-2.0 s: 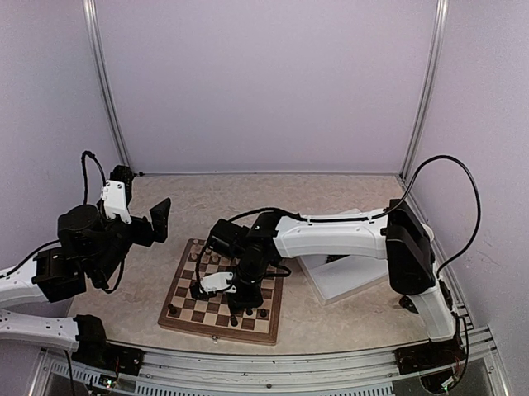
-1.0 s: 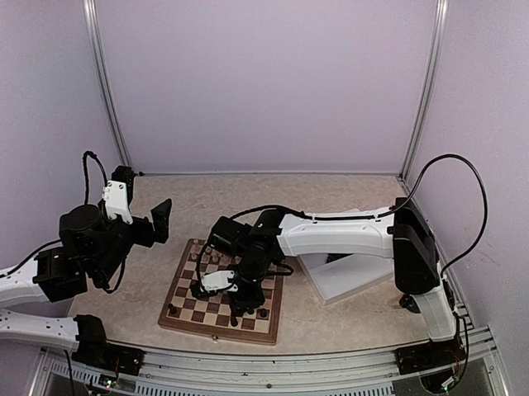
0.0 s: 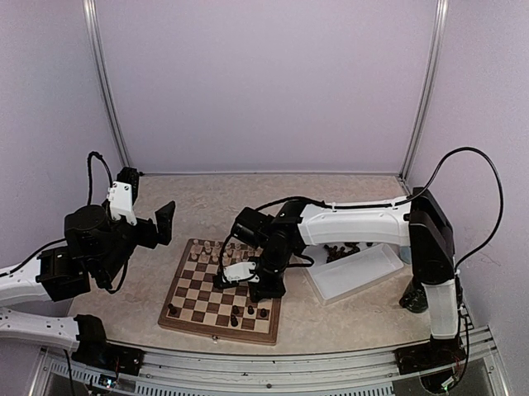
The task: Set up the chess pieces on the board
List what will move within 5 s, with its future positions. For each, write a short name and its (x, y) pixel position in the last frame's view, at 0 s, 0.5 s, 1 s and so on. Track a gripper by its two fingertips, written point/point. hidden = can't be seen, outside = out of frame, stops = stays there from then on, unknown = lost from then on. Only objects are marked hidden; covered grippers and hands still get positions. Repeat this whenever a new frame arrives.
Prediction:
tall dark chess piece: (332, 259) (332, 259) (332, 259) (332, 259) (332, 259) (329, 260) (319, 263) (316, 266) stops
dark chess pawn: (334, 252) (334, 252) (334, 252) (334, 252) (334, 252) (332, 252) (328, 255) (322, 258) stops
dark chess pawn: (327, 247) (327, 247) (327, 247) (327, 247) (327, 247) (326, 249) (322, 254) (317, 259) stops
robot's left gripper: (135, 196)/(173, 204) (136, 196)/(174, 204) (162, 191)/(199, 204) (239, 182)/(259, 192) (252, 197)/(272, 207) (255, 199)/(275, 209) (258, 198)/(278, 205) (257, 202)/(277, 210) (255, 200)/(276, 208) (261, 202)/(280, 209) (265, 204)/(284, 211)
robot's right gripper: (254, 302)/(254, 300) (254, 308)/(253, 306) (292, 236)/(297, 210) (346, 210)/(350, 203) (352, 238)/(355, 230) (355, 251)/(359, 241) (349, 253)/(361, 234) (347, 254)/(360, 237) (348, 249)/(353, 243) stops

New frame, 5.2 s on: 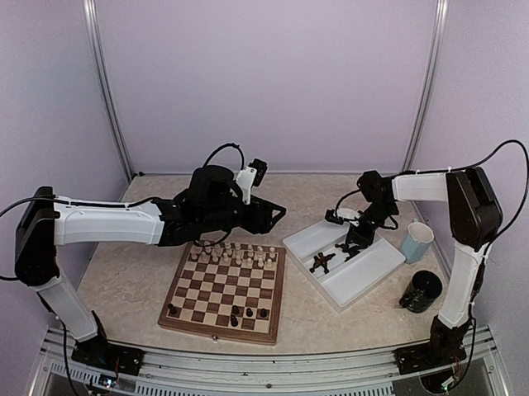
tall dark chess piece: (316, 266) (316, 266) (316, 266) (316, 266) (316, 266) (316, 266) (315, 266) (313, 264) (315, 234) stops
dark chess pawn: (322, 258) (322, 258) (322, 258) (322, 258) (322, 258) (322, 258) hidden hidden (333, 259) stops
dark chess pawn: (317, 259) (317, 259) (317, 259) (317, 259) (317, 259) (317, 259) hidden hidden (336, 257) stops
robot's left gripper: (265, 204)/(285, 211) (266, 203)/(285, 210) (268, 205)/(287, 212) (270, 207)/(289, 215) (265, 205)/(284, 213) (258, 202)/(278, 209) (255, 205)/(275, 213) (254, 206)/(274, 214) (277, 215)/(292, 219) (300, 224)/(310, 224) (306, 225)/(312, 225)
robot's right gripper: (345, 251)/(348, 242) (346, 257)/(347, 248) (344, 256)/(346, 249) (344, 253)/(346, 245) (337, 188)/(338, 177) (319, 251)/(315, 241) (322, 269)/(317, 260) (324, 266)/(322, 262) (327, 236)/(327, 232) (323, 237)/(322, 234) (322, 237)/(322, 234)

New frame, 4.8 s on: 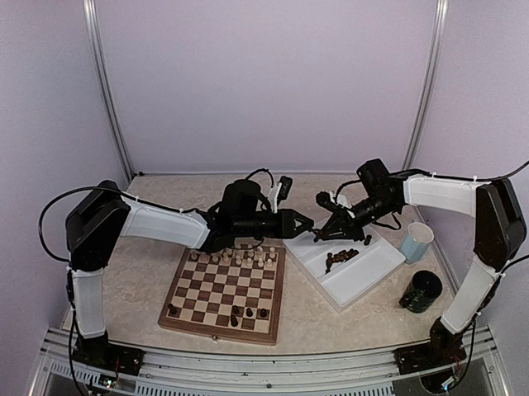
tall dark chess piece: (314, 231) (314, 229) (296, 221) (256, 244) (221, 299) (220, 313) (222, 318) (222, 318) (221, 318) (214, 317) (211, 316)
robot's left gripper: (307, 224)/(312, 224) (308, 226)/(311, 226) (295, 219)/(297, 219) (236, 222)/(238, 222) (217, 295)/(220, 297) (219, 310)/(222, 312) (222, 316)/(225, 318) (222, 315)/(225, 317) (222, 314)/(225, 317) (213, 313)/(216, 315) (210, 311)/(213, 313)
robot's right gripper: (323, 237)/(322, 234) (322, 235)/(322, 232) (327, 244)/(327, 241) (330, 252)/(330, 249) (330, 254)/(330, 251) (330, 255)/(330, 252) (331, 255)/(331, 252) (330, 257)/(330, 255) stops

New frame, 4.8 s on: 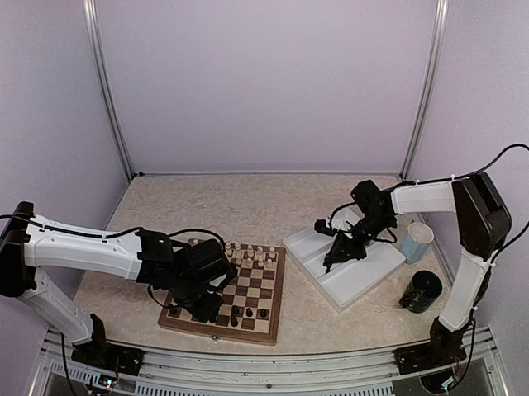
dark chess pawn: hidden hidden (325, 262) (324, 251) (324, 230) (324, 219) (324, 219) (323, 220) (291, 225) (211, 270) (198, 290)
dark chess pawn: hidden hidden (326, 255) (326, 245) (329, 223) (330, 211) (331, 211) (331, 210) (341, 207) (340, 216) (340, 218)
robot's left gripper: (212, 312)/(214, 314) (207, 310)/(212, 314) (205, 262)/(222, 271) (248, 206)/(265, 211) (288, 223)/(302, 229) (312, 226)/(321, 233) (323, 223)/(328, 227) (324, 223)/(326, 224) (292, 219)/(295, 220) (208, 270)/(211, 271) (193, 294)/(196, 295)
robot's right gripper: (331, 260)/(330, 257) (331, 260)/(331, 258) (330, 258)/(330, 256) (329, 248)/(329, 245) (331, 226)/(330, 223) (332, 216)/(332, 214) (332, 216)/(332, 215) (332, 216)/(332, 215) (341, 213)/(341, 211) (341, 220)/(341, 218) (341, 223)/(341, 221)

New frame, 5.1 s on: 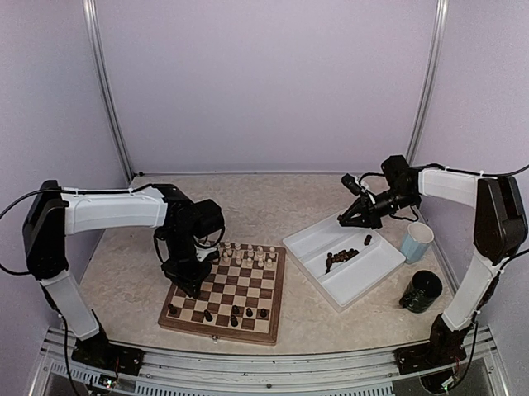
dark chess pawn: (195, 295) (199, 294) (202, 294) (204, 294) (204, 294) (204, 295) (214, 299) (221, 307) (224, 308) stops
robot's left gripper: (193, 296)/(196, 297) (197, 300)/(200, 301) (196, 294)/(205, 298) (200, 289)/(209, 293) (200, 290)/(209, 294) (201, 291)/(206, 294) (212, 294)/(215, 295) (220, 303)/(222, 305) (222, 305)/(224, 307) (221, 304)/(229, 308) (206, 296)/(219, 303)

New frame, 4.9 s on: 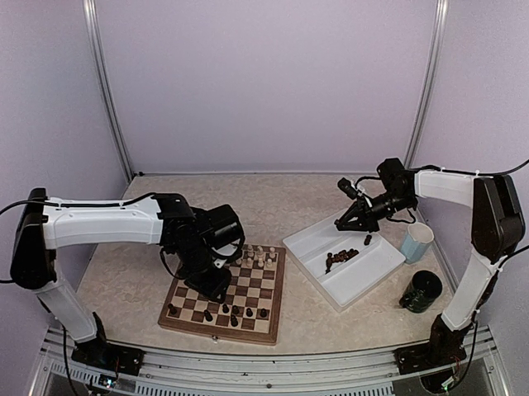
tall dark chess piece: (207, 315) (210, 316) (212, 316) (215, 318) stops
dark chess pawn: (338, 222) (337, 223) (336, 224) (335, 225) (334, 226) (331, 228) (315, 230) (301, 224) stops
robot's left gripper: (210, 295)/(223, 302) (199, 307)/(214, 315) (205, 314)/(218, 321) (215, 316)/(227, 323) (219, 317)/(231, 323) (219, 284)/(232, 291) (256, 200)/(270, 203) (286, 204)/(297, 205) (294, 213)/(303, 212) (294, 217)/(303, 217) (297, 219)/(302, 218)
robot's right gripper: (338, 228)/(338, 226) (336, 230)/(336, 227) (336, 230)/(335, 228) (336, 231)/(336, 229) (336, 231)/(336, 229) (333, 233)/(333, 231) (315, 234)/(315, 232) (302, 230)/(301, 227) stops

